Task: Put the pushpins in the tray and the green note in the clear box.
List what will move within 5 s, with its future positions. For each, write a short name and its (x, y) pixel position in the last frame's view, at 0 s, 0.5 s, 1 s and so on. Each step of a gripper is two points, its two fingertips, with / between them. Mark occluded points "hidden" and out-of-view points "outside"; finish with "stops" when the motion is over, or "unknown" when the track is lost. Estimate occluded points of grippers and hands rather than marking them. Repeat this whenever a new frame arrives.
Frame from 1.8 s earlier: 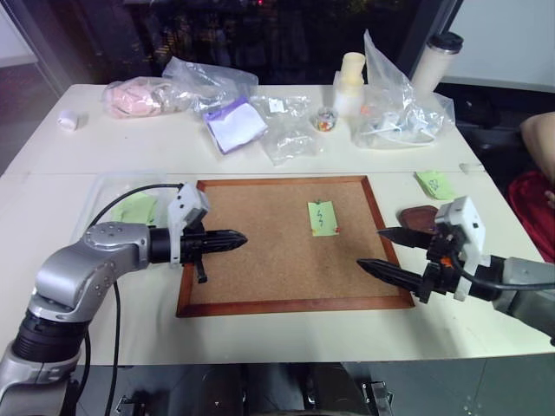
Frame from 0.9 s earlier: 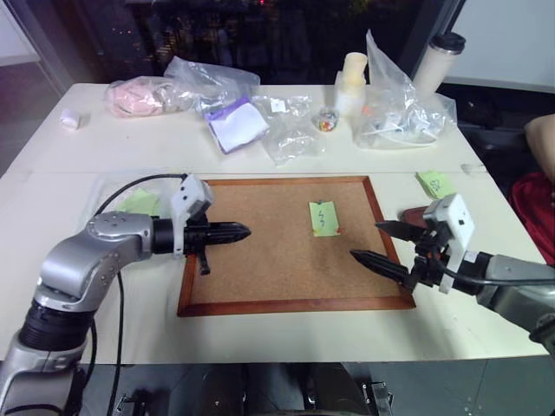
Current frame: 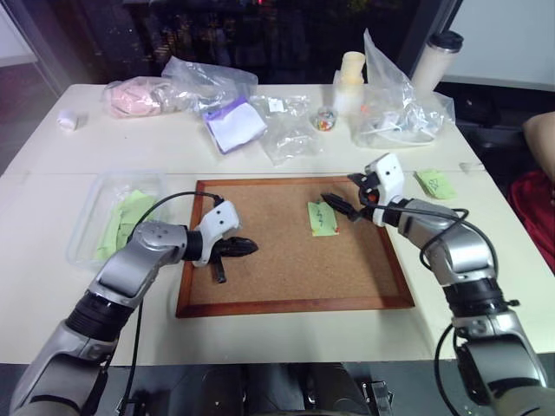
green pushpin: (318, 202) (318, 202) (318, 200) (331, 187) hidden hidden hidden hidden (436, 224) stops
right gripper: (321, 194)/(348, 176) (312, 201)/(326, 190) (314, 200)/(319, 197) (328, 187)/(331, 184) (355, 188)/(363, 186) (385, 203)/(400, 201) (415, 218)/(438, 217) (363, 224)/(394, 212) (330, 232)/(347, 222) (332, 228)/(336, 226) (333, 231)/(347, 222)

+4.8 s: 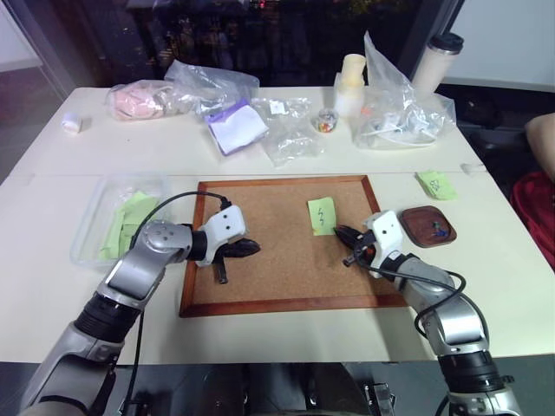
red pushpin: hidden (338, 229) (338, 229) hidden hidden hidden hidden (428, 231) stops
right gripper: (333, 229)/(337, 226) (334, 230)/(346, 222) (335, 228)/(345, 221) (335, 227)/(338, 224) (345, 219)/(347, 217) (385, 199)/(388, 197) (421, 219)/(425, 218) (395, 222)/(426, 212) (327, 228)/(357, 208) (299, 242)/(318, 224) (311, 225)/(314, 222)

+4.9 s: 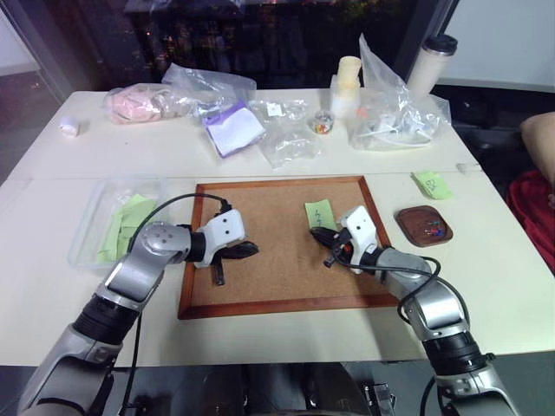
green paper note: (321, 218) (330, 186) (330, 182) (328, 173) (325, 168) (320, 171) (310, 182) (305, 190) (306, 195) (297, 182) hidden
yellow pushpin: (314, 231) (322, 203) (321, 201) (319, 194) (315, 190) (316, 183) (318, 175) hidden hidden (422, 218) hidden
left gripper: (258, 250)/(257, 248) (258, 250)/(257, 248) (272, 226)/(265, 219) (308, 176)/(296, 170) (333, 161)/(328, 165) (332, 165)/(329, 168) (322, 177)/(319, 178) (319, 189)/(317, 187) (320, 194)/(317, 192) (281, 181)/(279, 180) (139, 196)/(138, 194)
right gripper: (310, 231)/(312, 228) (317, 202)/(319, 199) (317, 200)/(319, 198) (315, 193)/(318, 191) (311, 190)/(314, 187) (312, 183)/(314, 180) (360, 183)/(363, 180) (427, 199)/(434, 197) (420, 208)/(436, 205) (398, 197)/(433, 188) (303, 232)/(319, 198)

